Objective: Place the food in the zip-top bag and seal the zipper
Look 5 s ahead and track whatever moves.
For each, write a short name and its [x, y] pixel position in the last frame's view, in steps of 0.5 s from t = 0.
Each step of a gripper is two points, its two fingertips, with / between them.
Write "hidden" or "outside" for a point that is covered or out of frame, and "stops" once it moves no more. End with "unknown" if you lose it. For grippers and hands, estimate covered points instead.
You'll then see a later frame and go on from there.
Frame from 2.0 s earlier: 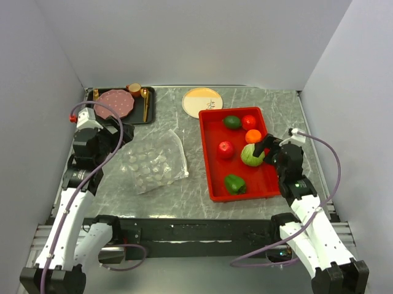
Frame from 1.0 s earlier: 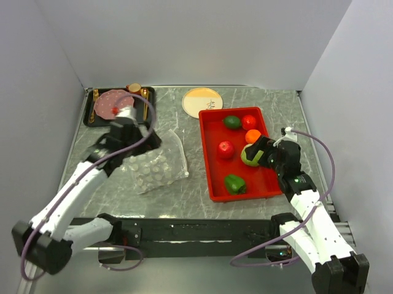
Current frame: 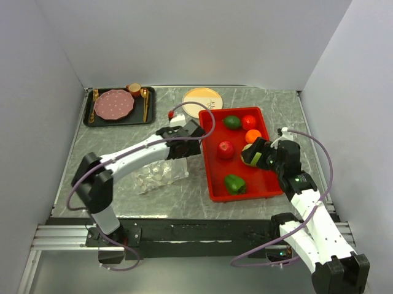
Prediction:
clear zip-top bag: [155, 162] [155, 162] [153, 161] [152, 161] [148, 163] [145, 163] [144, 164] [143, 164] [143, 164] [142, 164] [146, 161]
robot's left gripper: [171, 155]/[192, 151] [172, 154]/[188, 150] [173, 154]/[185, 151] [179, 157]/[180, 157] [169, 159]/[180, 157] [173, 148]/[183, 146] [168, 149]/[180, 147] [160, 151]/[173, 148] [156, 152]/[168, 149] [159, 154]/[163, 153] [164, 148]/[164, 148]

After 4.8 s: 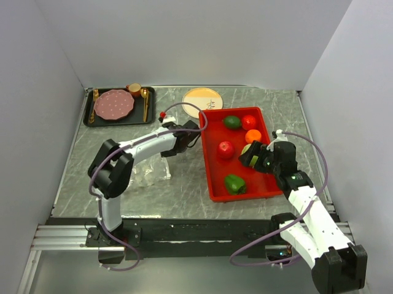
clear zip-top bag: [141, 164] [156, 155] [164, 154] [168, 153] [168, 154] [165, 155] [160, 159] [156, 161] [158, 161] [163, 159] [164, 159]
robot's left gripper: [162, 153]/[162, 153] [171, 143]/[171, 143] [176, 146]/[176, 146] [178, 147]/[178, 147] [174, 145]/[174, 145] [164, 148]/[164, 148] [161, 150]/[161, 150] [166, 153]/[166, 153] [169, 152]/[169, 152] [174, 151]/[174, 151] [175, 151]/[175, 151]
robot's right gripper: [239, 157]/[256, 163] [231, 152]/[240, 155] [206, 158]/[206, 158] [182, 151]/[182, 151] [183, 159]/[183, 159] [187, 157]/[187, 157] [186, 151]/[188, 151] [207, 141]/[226, 145] [246, 153]/[264, 164] [248, 149]/[263, 161] [245, 150]/[261, 161]

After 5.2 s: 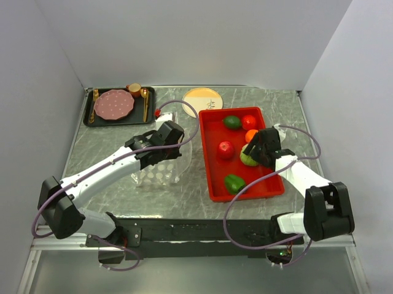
clear zip-top bag: [165, 159] [165, 159] [166, 159] [167, 159] [169, 158] [170, 158] [170, 159] [172, 159] [176, 157] [178, 155] [178, 155]
pale green cabbage: [251, 155] [244, 153] [232, 150] [212, 156] [197, 155] [193, 152] [191, 152] [189, 158] [183, 163] [177, 160] [176, 160]
robot's left gripper: [175, 151]/[175, 151] [176, 151]/[176, 151] [177, 152]/[177, 152] [178, 152]/[178, 152] [180, 152]/[180, 152] [181, 152]/[181, 152] [182, 153]/[182, 153] [180, 149]/[180, 149] [179, 149]/[179, 149] [170, 138]/[170, 138] [172, 141]/[172, 141]
robot's right gripper: [246, 151]/[258, 159] [243, 150]/[254, 156] [229, 150]/[239, 153] [210, 155]/[219, 158] [195, 154]/[204, 156] [190, 149]/[200, 151] [185, 152]/[197, 153] [188, 148]/[203, 150] [190, 143]/[206, 144] [209, 144]/[227, 147] [229, 142]/[247, 149]

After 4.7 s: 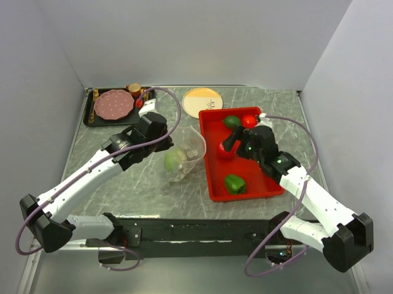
red apple: [225, 150] [225, 150] [225, 150] [225, 150] [226, 150] [226, 151] [227, 149] [222, 148] [208, 149] [196, 157] [188, 164]
robot's left gripper: [170, 139]/[170, 139] [172, 141]/[172, 141] [170, 142]/[170, 142] [171, 143]/[171, 143] [173, 145]/[173, 145] [173, 145]/[173, 145] [174, 145]/[174, 145] [175, 145]/[175, 145] stops
robot's right gripper: [223, 142]/[241, 148] [226, 146]/[244, 152] [228, 153]/[246, 159] [220, 147]/[239, 152] [220, 146]/[238, 149] [219, 147]/[234, 150] [221, 146]/[236, 149] [222, 145]/[236, 149] [206, 144]/[219, 146] [189, 152]/[202, 153] [193, 148]/[211, 149]

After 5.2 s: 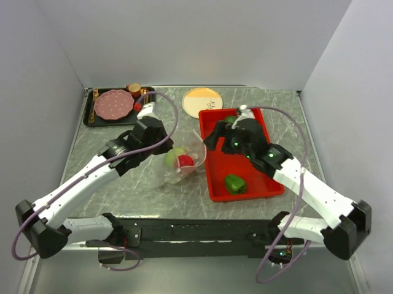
orange: hidden hidden [253, 137] [253, 137] [253, 137] [252, 138] [253, 138] hidden [235, 146] stops
robot's right gripper: [204, 141]/[223, 143] [233, 145]/[251, 153] [244, 140]/[262, 149] [245, 142]/[263, 150] [244, 141]/[262, 148] [245, 139]/[263, 146] [243, 136]/[259, 144] [244, 137]/[257, 143] [232, 145]/[248, 150] [230, 143]/[249, 148] [225, 147]/[243, 153]

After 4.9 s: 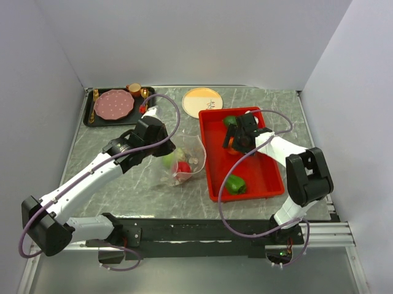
red apple: [182, 170] [182, 170] [182, 170] [182, 171] [182, 171] [180, 171] [176, 172] [173, 173] [171, 173] stops
orange: [234, 147] [234, 147] [234, 142] [223, 145] [206, 152] [192, 160] [192, 165] [189, 165] [187, 166] stops
green bell pepper: [235, 184] [235, 184] [235, 184] [235, 184] [235, 184] [235, 184] [235, 184] [235, 184] [236, 184] [231, 180] [228, 171]
robot's right gripper: [225, 147]/[243, 153] [228, 145]/[242, 150] [228, 142]/[242, 148] [216, 141]/[228, 146] [199, 158]/[213, 159] [184, 160]/[200, 160] [201, 145]/[220, 148] [227, 175]/[247, 180] [227, 182]/[247, 185] [224, 173]/[239, 179] [221, 162]/[240, 169]

